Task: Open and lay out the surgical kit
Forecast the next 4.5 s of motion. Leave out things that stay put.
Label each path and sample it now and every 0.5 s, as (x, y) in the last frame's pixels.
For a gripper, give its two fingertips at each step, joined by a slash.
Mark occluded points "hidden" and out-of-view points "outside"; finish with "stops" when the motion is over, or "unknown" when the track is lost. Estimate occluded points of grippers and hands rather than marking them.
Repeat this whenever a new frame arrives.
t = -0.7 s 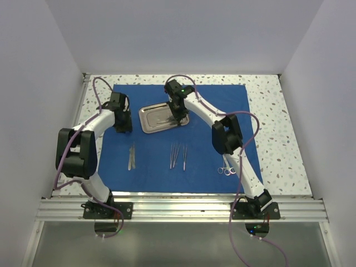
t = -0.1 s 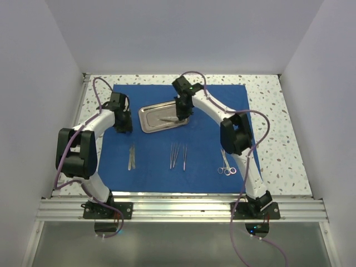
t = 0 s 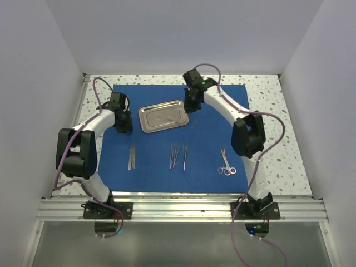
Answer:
steel surgical scissors: (180, 116) (191, 118) (202, 121) (202, 121) (202, 121) (201, 120) (210, 127) (226, 151) (231, 170) (231, 170)
robot's left gripper: (127, 132)/(132, 131) (132, 131)/(136, 131) (138, 134)/(142, 133) (133, 129)/(137, 128) (129, 131)/(133, 130) (128, 132)/(132, 131) (128, 131)/(133, 130) (130, 129)/(137, 128) (127, 127)/(140, 125) (116, 113)/(131, 110)
robot's right gripper: (187, 112)/(187, 112) (219, 131)/(219, 131) (205, 120)/(216, 123) (196, 114)/(202, 113) (198, 118)/(203, 118) (200, 118)/(201, 118) (206, 110)/(207, 110) (228, 155)/(229, 155) (220, 154)/(236, 155) (224, 139)/(243, 141)

